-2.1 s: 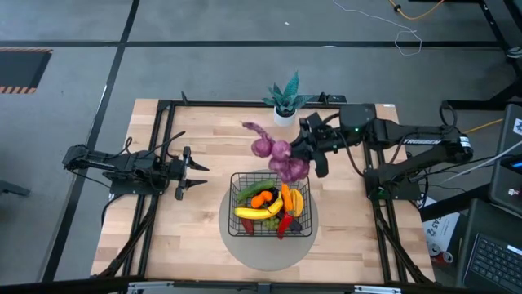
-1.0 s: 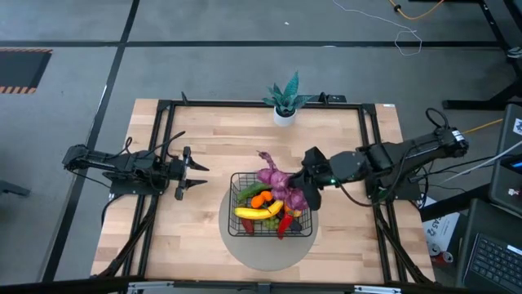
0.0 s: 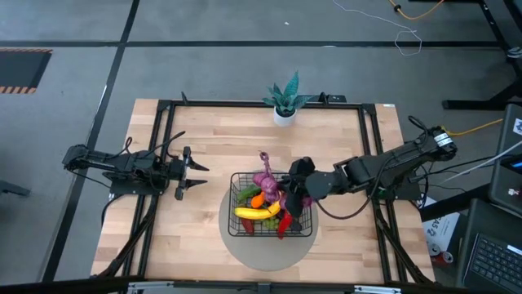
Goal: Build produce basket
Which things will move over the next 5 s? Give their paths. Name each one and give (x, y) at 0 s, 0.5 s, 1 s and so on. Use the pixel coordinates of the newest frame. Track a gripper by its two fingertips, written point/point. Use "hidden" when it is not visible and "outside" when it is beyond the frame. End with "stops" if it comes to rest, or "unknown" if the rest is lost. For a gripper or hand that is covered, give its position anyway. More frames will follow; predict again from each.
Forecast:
string of purple onions: (280, 185) (281, 183) (281, 181) (280, 189) (279, 197) (278, 202) (278, 203) (280, 203) (281, 202) (281, 201) (281, 197)
robot's right gripper: (277, 186)/(277, 185) (275, 184)/(276, 183) (273, 186)/(274, 184) (271, 188)/(272, 187) (273, 198)/(273, 197) (274, 205)/(274, 203) (272, 205)/(272, 203) (275, 205)/(276, 204) (276, 204)/(276, 202) (276, 203)/(277, 201) (276, 198)/(276, 196)

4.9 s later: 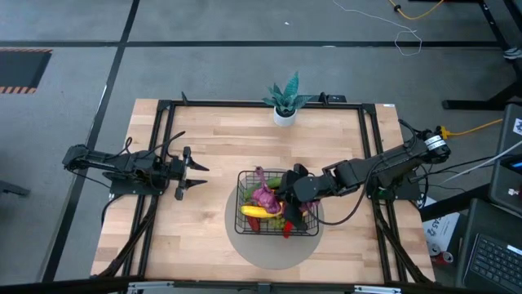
string of purple onions: (281, 197) (280, 198) (276, 198) (273, 198) (272, 200) (271, 203) (272, 204) (272, 205) (274, 206) stops
robot's right gripper: (276, 198)/(276, 196) (273, 201)/(273, 197) (270, 206)/(272, 197) (265, 185)/(268, 176) (263, 195)/(264, 187) (263, 208)/(262, 200) (272, 211)/(271, 203) (270, 207)/(269, 199) (304, 221)/(303, 212) (289, 209)/(288, 199) (312, 224)/(311, 214)

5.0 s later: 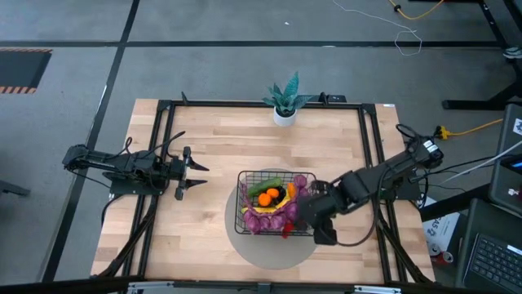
red chili pepper: (291, 225) (291, 225) (291, 224) (290, 224) (290, 224) (290, 224) (289, 222) (284, 215) (272, 195) (264, 181) (260, 186)
robot's right gripper: (312, 224)/(311, 214) (309, 224)/(310, 215) (304, 218)/(307, 209) (302, 214)/(306, 206) (303, 212)/(305, 210) (300, 215)/(300, 215) (296, 220)/(296, 219) (293, 212)/(293, 212) (281, 185)/(281, 185) (275, 184)/(275, 184) (281, 191)/(282, 187)

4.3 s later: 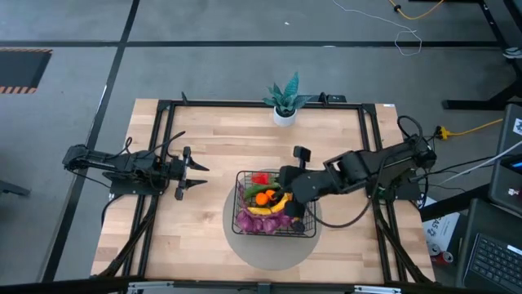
red chili pepper: (265, 179) (261, 184) (257, 189) (254, 194) stops
robot's right gripper: (277, 181)/(277, 181) (276, 189)/(276, 188) (293, 195)/(294, 188) (316, 207)/(317, 200) (317, 206)/(317, 199) (313, 200)/(313, 193) (324, 177)/(324, 169) (327, 179)/(326, 173) (330, 180)/(328, 174) (326, 175)/(325, 170) (325, 178)/(324, 172)

